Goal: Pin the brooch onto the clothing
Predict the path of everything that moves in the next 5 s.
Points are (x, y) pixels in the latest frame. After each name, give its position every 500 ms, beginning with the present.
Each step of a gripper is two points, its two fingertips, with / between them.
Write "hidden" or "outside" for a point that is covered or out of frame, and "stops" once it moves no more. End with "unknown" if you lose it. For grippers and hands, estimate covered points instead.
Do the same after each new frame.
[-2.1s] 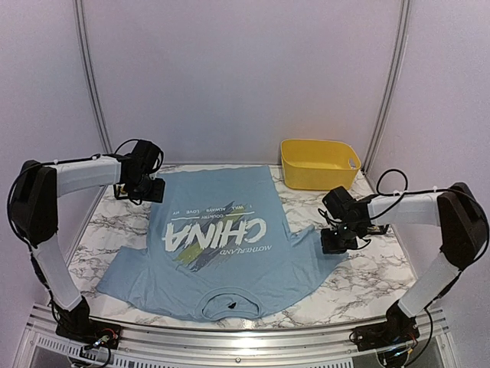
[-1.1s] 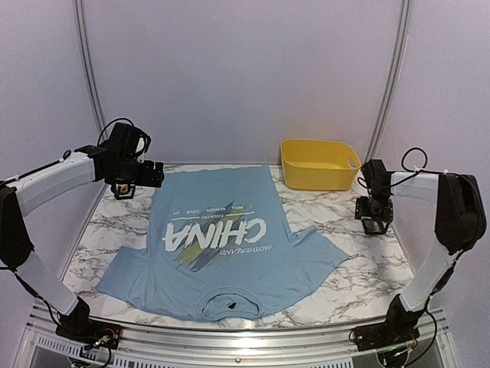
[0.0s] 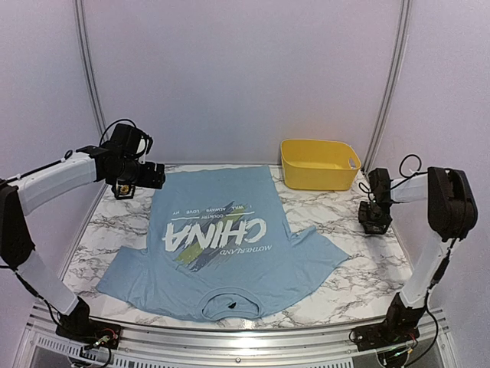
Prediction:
round multicolored brooch with silver back: (373, 227) (373, 225) (332, 205) (283, 186) hidden hidden hidden (214, 162) (228, 173) (228, 170) (232, 166)
robot's left gripper: (136, 177)/(164, 179) (137, 178)/(164, 180) (140, 177)/(167, 180) (188, 156)/(210, 159) (211, 159)/(219, 160) (218, 166)/(223, 166) (223, 168)/(223, 168) (207, 166)/(207, 166) (229, 178)/(229, 178) stops
robot's right gripper: (362, 221)/(372, 223) (363, 220)/(372, 222) (348, 201)/(358, 202) (257, 181)/(267, 174) (223, 173)/(233, 162) (218, 172)/(228, 161) (216, 176)/(228, 163) (246, 121)/(265, 110) (226, 158)/(236, 159) (234, 168)/(240, 170) (232, 165)/(232, 166)

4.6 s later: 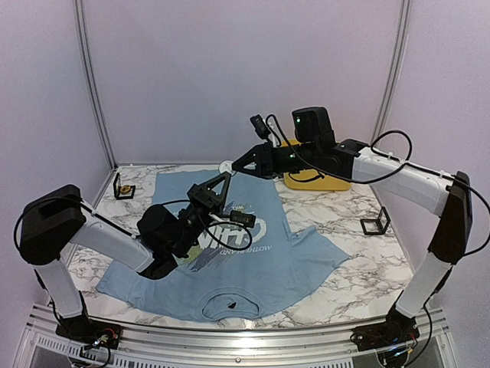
round multicolored brooch with silver back: (227, 169) (233, 165) (240, 159) (247, 137) (243, 127) (243, 130) (243, 133) (243, 136) stops
robot's left gripper: (228, 175)/(228, 175) (227, 174)/(227, 174) (206, 145)/(226, 175) (221, 125)/(229, 140) (232, 133)/(234, 139) (236, 132)/(237, 135) (239, 137)/(239, 137) (240, 144)/(240, 144) (240, 145)/(240, 145) (240, 144)/(240, 144) (241, 149)/(241, 149)
robot's right gripper: (233, 167)/(238, 169) (232, 165)/(232, 165) (247, 154)/(247, 154) (254, 131)/(254, 131) (254, 126)/(254, 126) (253, 127)/(253, 127) (252, 134)/(253, 121) (247, 132)/(247, 122) (247, 140)/(245, 130) (246, 139)/(245, 136) (244, 144)/(244, 143)

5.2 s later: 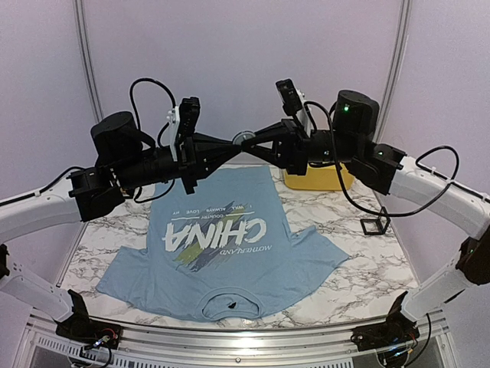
round multicolored brooch with silver back: (244, 140) (244, 146) (245, 151) (245, 153) (245, 153) (281, 201) (294, 221) (290, 229) (286, 244) (273, 252) (268, 257)
robot's left gripper: (241, 150)/(241, 150) (239, 157)/(239, 157) (239, 159)/(239, 159) (239, 161)/(239, 161) (238, 159)/(240, 163) (229, 190)/(241, 203) (259, 249)/(266, 264) (262, 257)/(267, 267) (265, 267)/(265, 267) stops
robot's right gripper: (242, 145)/(242, 144) (240, 156)/(240, 149) (244, 182)/(243, 163) (257, 156)/(257, 149) (252, 154)/(252, 154) (291, 205)/(292, 205) (299, 225)/(299, 225) (294, 229)/(295, 229) (291, 245)/(292, 245) (279, 255)/(279, 255) (274, 260)/(274, 260)

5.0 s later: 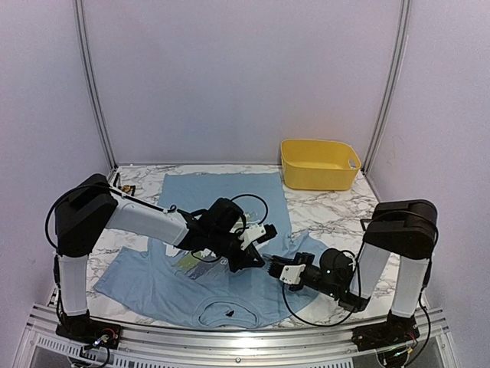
round multicolored brooch with silver back: (267, 258) (266, 259) (265, 262) (265, 263) (262, 262) stops
robot's left gripper: (263, 265)/(263, 265) (262, 264)/(262, 264) (260, 265)/(260, 265) (259, 266)/(259, 266) (251, 261)/(254, 271) (254, 265)/(254, 265) (255, 265)/(255, 265) (253, 262)/(255, 269) (248, 255)/(250, 269) (252, 257)/(253, 265) (252, 264)/(252, 264)
robot's right gripper: (274, 259)/(274, 259) (272, 260)/(272, 260) (271, 265)/(271, 265) (270, 267)/(270, 266) (268, 267)/(268, 267) (266, 268)/(266, 267) stops

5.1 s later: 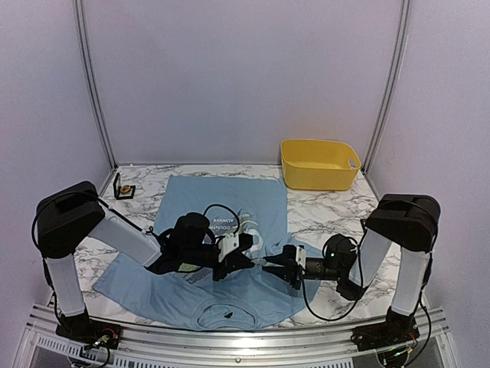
round multicolored brooch with silver back: (260, 262) (260, 261) (260, 261) (257, 261) (254, 261) (252, 258) (256, 256) (257, 257) hidden hidden (262, 272)
robot's left gripper: (252, 264)/(252, 264) (252, 264)/(252, 264) (252, 264)/(252, 264) (250, 265)/(250, 265) (248, 264)/(248, 264) (247, 261)/(247, 261) (251, 259)/(251, 259) (252, 260)/(252, 260) (252, 263)/(251, 277) (242, 251)/(241, 286) (180, 211)/(201, 217)
robot's right gripper: (263, 269)/(264, 261) (258, 266)/(259, 257) (258, 266)/(259, 262) (256, 265)/(256, 263) (254, 263)/(254, 262) (254, 260)/(254, 259) (258, 257)/(259, 255) (265, 259)/(269, 246) (276, 230)/(284, 221) (297, 242)/(297, 242) (314, 253)/(314, 253)

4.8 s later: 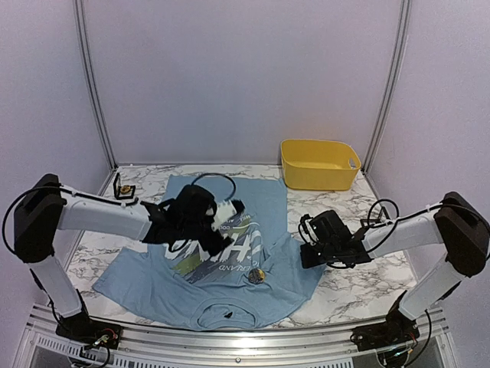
blue printed T-shirt: (216, 258) (220, 257) (223, 256) (225, 253) stops
round multicolored brooch with silver back: (256, 276) (269, 268) (269, 268) (270, 264) (271, 260) stops
black hinged display case: (123, 189) hidden (123, 189) (123, 189) (123, 189) (123, 189) (125, 190) (149, 183) (188, 188) (225, 208) (236, 209)
round golden brooch: (126, 189) hidden hidden hidden (126, 189) (126, 189) (127, 190) (151, 184) (190, 189) (228, 209) (239, 211)
robot's left gripper: (217, 217)/(232, 242) (177, 210)/(198, 214) (175, 204)/(197, 207) (157, 183)/(179, 183) (116, 167)/(141, 166) (109, 186)/(129, 186) (115, 184)/(116, 184) (127, 177)/(128, 177) (183, 184)/(184, 184) (223, 200)/(223, 201) (226, 198)/(227, 199)
robot's right gripper: (303, 254)/(304, 254) (328, 258)/(328, 259) (303, 222)/(303, 222) (280, 196)/(280, 196) (271, 190)/(273, 190) (254, 178)/(258, 177) (254, 183)/(258, 181) (247, 180)/(251, 180) (245, 176)/(249, 178) (250, 214)/(256, 216) (242, 222)/(255, 211)

